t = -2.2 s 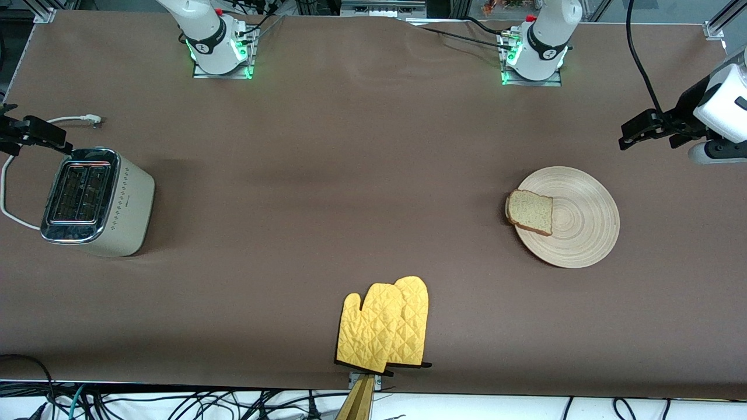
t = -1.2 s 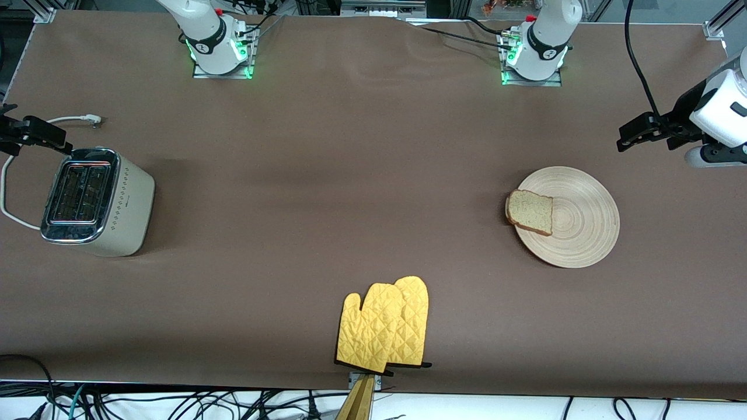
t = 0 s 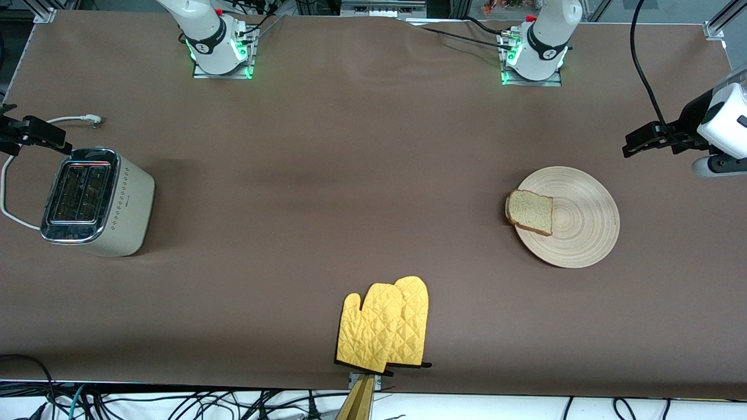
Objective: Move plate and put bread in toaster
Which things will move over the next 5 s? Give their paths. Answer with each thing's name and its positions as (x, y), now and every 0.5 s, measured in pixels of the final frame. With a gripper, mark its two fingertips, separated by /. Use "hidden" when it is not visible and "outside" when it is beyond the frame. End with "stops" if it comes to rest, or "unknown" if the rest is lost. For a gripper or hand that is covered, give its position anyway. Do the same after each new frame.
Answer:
robot's left gripper: (626, 152)/(671, 149) (622, 148)/(666, 144) (623, 148)/(666, 145) (623, 148)/(666, 145) (635, 153)/(677, 150) (655, 175)/(687, 176) (655, 191)/(676, 199) (627, 200)/(639, 207) (610, 203)/(619, 211) (606, 208)/(613, 215) (600, 212)/(603, 217)

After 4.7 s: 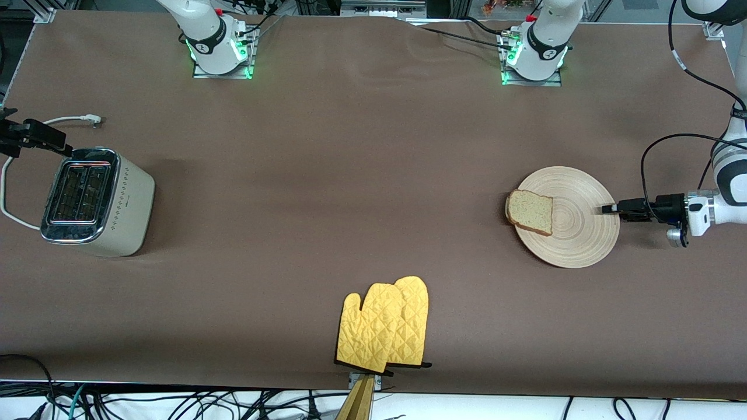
round wooden plate: (567, 217) (567, 217) (567, 217) (566, 217) (547, 218) (520, 222) (472, 227) (412, 227) (378, 221) (374, 220) (370, 219)
slice of bread: (530, 212) (530, 212) (531, 211) (530, 211) (512, 211) (484, 215) (436, 222) (378, 223) (346, 218) (342, 218) (338, 218)
robot's left gripper: (603, 210)/(608, 215) (599, 214)/(602, 217) (599, 216)/(600, 217) (599, 216)/(600, 217) (586, 216)/(586, 217) (565, 222)/(565, 223) (512, 228)/(513, 229) (444, 226)/(445, 227) (415, 218)/(417, 219) (406, 213)/(408, 214) (412, 217)/(419, 218)

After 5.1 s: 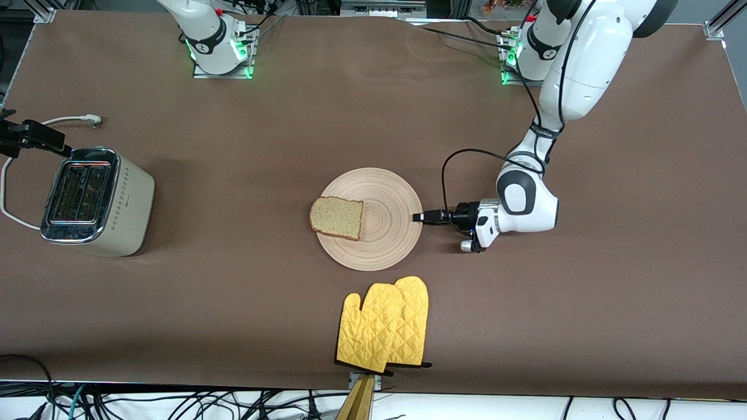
robot's left gripper: (414, 217)/(422, 219) (470, 224)/(479, 225) (540, 206)/(564, 208) (587, 166)/(628, 165) (622, 162)/(668, 158) (623, 158)/(671, 155) (629, 159)/(677, 154) stops
robot's right gripper: (20, 153)/(67, 153) (20, 153)/(68, 153) (38, 158)/(84, 156) (101, 174)/(143, 167) (162, 194)/(193, 187) (217, 210)/(246, 213) (259, 221)/(287, 224) (289, 222)/(314, 228) (300, 217)/(324, 223) (301, 214)/(324, 220) (312, 213)/(325, 216)

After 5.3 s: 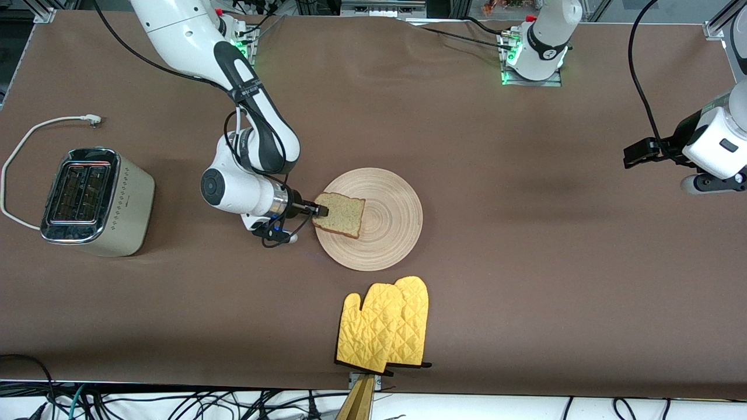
round wooden plate: (369, 219) (369, 219) (367, 218) (363, 216) (356, 212) (349, 211) stops
slice of bread: (338, 215) (339, 215) (337, 214) (332, 211) (322, 209) (306, 210) (261, 201) (188, 178) (111, 166) (65, 166) (56, 178)
robot's right gripper: (312, 209)/(326, 212) (315, 208)/(323, 209) (314, 208)/(317, 208) (309, 206)/(311, 206) (299, 207)/(302, 206) (290, 209)/(292, 208) (236, 199)/(238, 199) (164, 169)/(167, 170) (82, 156)/(85, 157) (35, 155)/(39, 155) (19, 170)/(23, 170)

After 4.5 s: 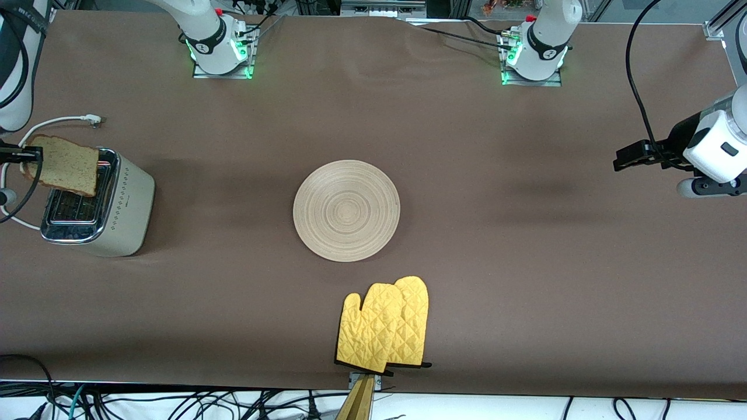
slice of bread: (62, 166) (56, 179) (57, 190) (64, 194) (68, 194) (71, 193) (70, 193) (69, 193) (73, 195) stops
robot's right gripper: (32, 156)/(36, 156) (20, 171)/(24, 171) (26, 181)/(30, 181) (35, 188)/(39, 188) (45, 192)/(48, 192) (50, 193)/(54, 193) (41, 187)/(44, 187) (41, 186)/(44, 186) (60, 193)/(63, 193) (75, 198)/(82, 198) (47, 192)/(82, 194)

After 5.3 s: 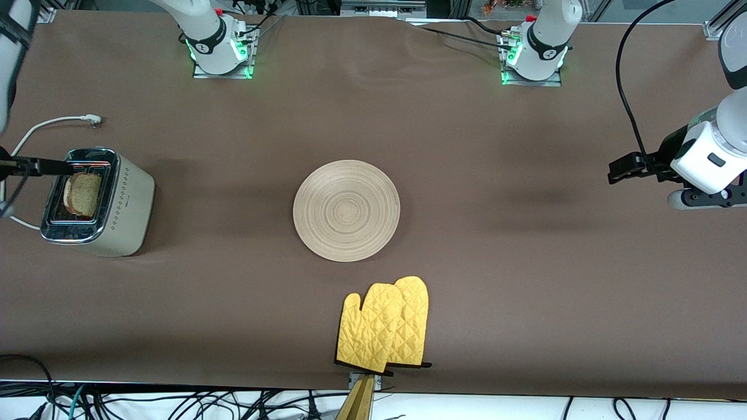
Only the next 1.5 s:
robot's right gripper: (28, 169)/(72, 170) (71, 168)/(109, 163) (79, 174)/(121, 163) (64, 158)/(109, 164)

